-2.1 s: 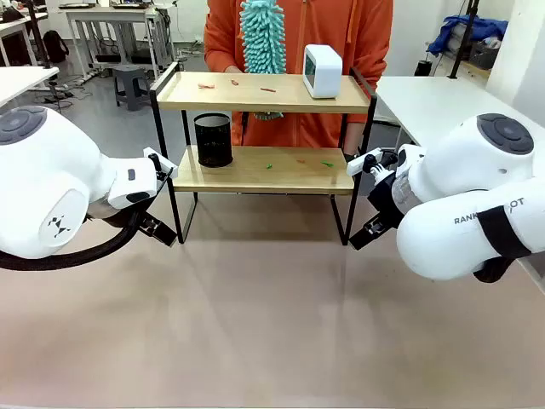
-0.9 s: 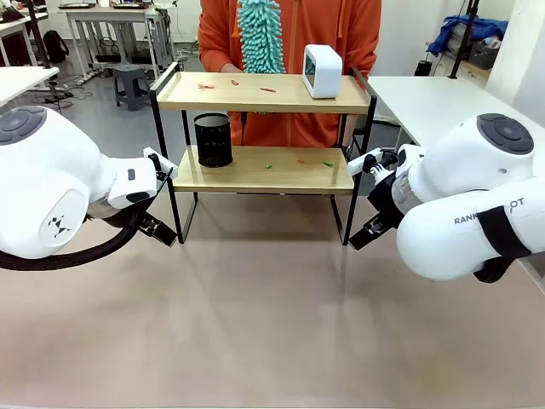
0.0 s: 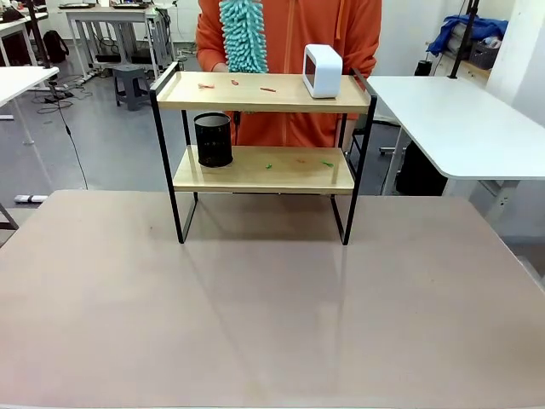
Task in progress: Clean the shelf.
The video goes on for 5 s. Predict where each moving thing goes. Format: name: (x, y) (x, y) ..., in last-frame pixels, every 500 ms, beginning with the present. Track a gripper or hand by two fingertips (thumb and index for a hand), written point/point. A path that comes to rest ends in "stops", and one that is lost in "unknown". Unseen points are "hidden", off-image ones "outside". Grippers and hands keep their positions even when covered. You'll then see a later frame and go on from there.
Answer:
turquoise microfiber duster: (244, 33) (212, 27) (136, 43) (116, 95) (120, 103) (122, 97) (123, 96) (123, 97) (123, 99) (118, 97) (86, 123)
hand on the left: (235, 74)/(243, 86) (213, 72)/(219, 84) (179, 71)/(177, 85) (171, 84)/(167, 99) (172, 88)/(169, 104) (175, 88)/(172, 103) (176, 87)/(174, 102) (176, 87)/(174, 102) (176, 87)/(174, 103) (172, 93)/(170, 111) (175, 116)/(172, 134)
robot's left gripper: outside outside outside outside outside (36, 53)/(48, 102) (89, 75)/(92, 120) (105, 96)/(106, 116) (106, 93)/(106, 118) (109, 104)/(109, 110) (88, 102)/(88, 108)

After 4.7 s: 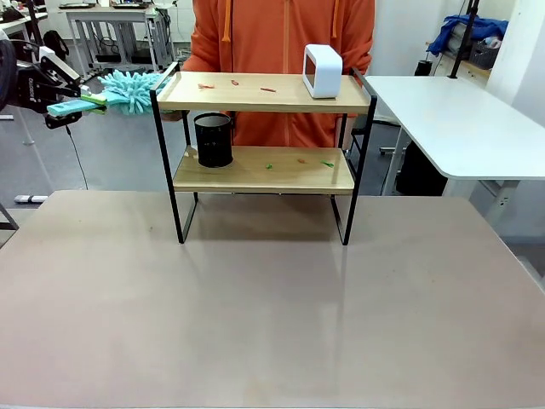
turquoise microfiber duster: (115, 96) (67, 141) (19, 187) (20, 189) (20, 190) (20, 190) (25, 205) (76, 211) (109, 209) (133, 192) (171, 168)
black mesh pen holder: (214, 140) (214, 140) (214, 140) (214, 140) (214, 140) (254, 116) (297, 51) (298, 12) (289, 15) (294, 18) (305, 16)
hand on the left: (169, 97)/(167, 117) (178, 128)/(175, 145) (186, 159)/(183, 174) (191, 159)/(187, 174) outside (230, 160)/(226, 175) (236, 160)/(231, 175) (226, 160)/(222, 174) (217, 159)/(213, 174) outside outside
hand on the right: outside outside outside outside (213, 119)/(228, 122) (247, 106)/(255, 110) (289, 42)/(298, 45) (291, 1)/(303, 2) (283, 3)/(295, 3) (288, 4)/(301, 5) (299, 3)/(313, 3)
robot's left gripper: (108, 104)/(108, 110) (33, 114)/(33, 120) outside outside outside outside outside outside (81, 239)/(77, 239) (93, 214)/(89, 215) (152, 205)/(147, 206)

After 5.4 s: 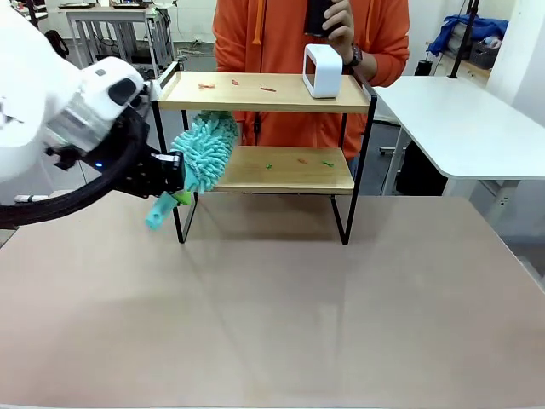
turquoise microfiber duster: (197, 164) (223, 165) (250, 170) (283, 174) (308, 182) (292, 203) (247, 219) (201, 235) (128, 198) (37, 127) (0, 94)
black mesh pen holder: (321, 12) (333, 9) (338, 9) (339, 9) (337, 10) (334, 10) (332, 10) (331, 10) (329, 10) (326, 11) (314, 21)
small green paper scrap: (269, 166) (269, 166) (281, 167) hidden hidden (331, 241) hidden hidden hidden (324, 240) (324, 240)
small orange-red paper scrap: (301, 161) (301, 161) (301, 161) hidden hidden hidden hidden (353, 254) stops
long green paper scrap: (327, 164) (327, 164) (327, 164) (335, 166) (346, 169) hidden hidden hidden hidden hidden hidden
hand on the right: (317, 0)/(331, 0) (328, 0)/(341, 0) (334, 0)/(346, 0) (334, 0)/(347, 0) (333, 0)/(346, 0) (329, 0)/(341, 0) (328, 0)/(340, 0) (326, 0)/(338, 0) (324, 0)/(336, 0) (321, 0)/(333, 1) (309, 8)/(317, 11)
robot's left gripper: (187, 201)/(182, 202) (215, 202)/(209, 203) (239, 208)/(234, 208) (272, 212)/(266, 212) (296, 221)/(290, 220) (260, 239)/(255, 237) (215, 244)/(209, 242) (199, 254)/(194, 253) outside/(1, 250) outside outside

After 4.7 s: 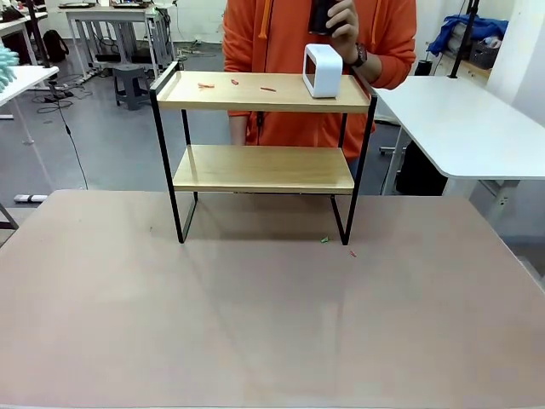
turquoise microfiber duster: (0, 98) (0, 92) (0, 92) (0, 92) (0, 92) (9, 83) (51, 36) (91, 23) (126, 36) (156, 54) (180, 69)
black mesh pen holder: (324, 11) (307, 27) (227, 130) (215, 137) stops
white digital clock: (322, 71) (322, 71) (322, 71) (322, 71) (321, 63) (316, 27) (298, 8) (290, 0) (294, 0) (308, 0) (320, 0)
hand on the right: (319, 0)/(332, 1) (302, 13)/(307, 18) (221, 115)/(221, 126) (271, 98)/(264, 114) (291, 39)/(334, 5) (309, 7)/(331, 2) (288, 2)/(298, 1) (279, 0)/(284, 0) (283, 0)/(289, 0) (296, 0)/(303, 0) (307, 0)/(314, 0)
robot's left gripper: outside outside outside outside outside outside outside (124, 58)/(118, 64) (112, 56)/(107, 61) (158, 68)/(152, 71) (171, 95)/(165, 97)

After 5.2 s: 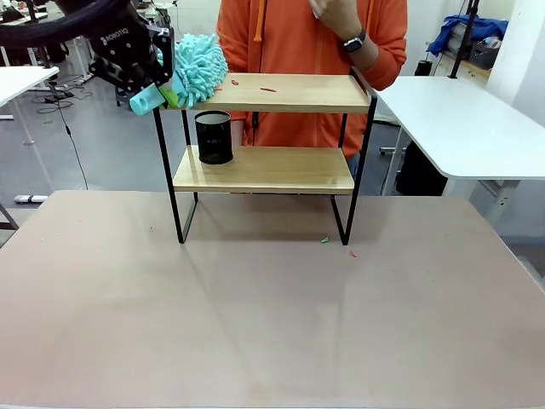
turquoise microfiber duster: (185, 73) (208, 88) (207, 121) (179, 110) (110, 62) (3, 59) (0, 114) (1, 103) (5, 78) (8, 52) (55, 80)
white digital clock: (324, 0) hidden hidden hidden hidden hidden hidden (325, 21) (325, 43) (325, 65) (325, 70)
red paper scrap: (215, 89) (252, 101) (269, 223) (269, 281) (263, 279) stops
small orange-red paper scrap: (235, 83) (266, 93) (246, 191) (233, 239) stops
thin red paper scrap: (268, 89) (280, 92) (296, 221) (302, 287) stops
hand on the right: (311, 0)/(318, 0) (313, 0)/(313, 0) (312, 0)/(311, 0) (310, 0)/(309, 0) (308, 0)/(307, 0) (308, 0)/(307, 0) (309, 0)/(315, 0) (309, 0)/(326, 0) (309, 1)/(329, 0) (309, 2)/(332, 0) (326, 59)/(342, 62)
robot's left gripper: (175, 102)/(168, 105) (188, 115)/(183, 116) (176, 135)/(172, 137) (118, 144)/(118, 146) (42, 71)/(44, 76) outside outside outside outside outside outside
robot's right gripper: outside outside outside outside outside outside outside outside outside outside (473, 138)/(484, 96)

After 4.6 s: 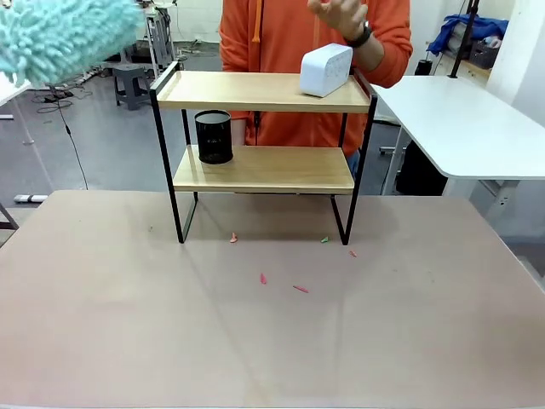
turquoise microfiber duster: (9, 47) (67, 88) (126, 129) (180, 165) (204, 178) (208, 177) (207, 178) (207, 181) (221, 181) (286, 158) (400, 97)
hand on the right: (309, 3)/(332, 0) (330, 73)/(344, 78) (351, 142)/(356, 156) outside outside outside outside outside outside outside outside
robot's left gripper: outside outside outside (44, 202)/(52, 205) (73, 187)/(81, 190) (76, 188)/(84, 191) (77, 188)/(84, 191) (79, 189)/(86, 192) (65, 178)/(103, 194) (59, 132)/(78, 147) outside
robot's right gripper: outside (476, 152)/(488, 113) (469, 150)/(481, 110) (374, 131)/(380, 89) (329, 188)/(329, 157) (341, 205)/(347, 178) (338, 211)/(339, 202) (337, 210)/(338, 204) (338, 209)/(339, 204) (373, 198)/(375, 192) (496, 140)/(504, 131)

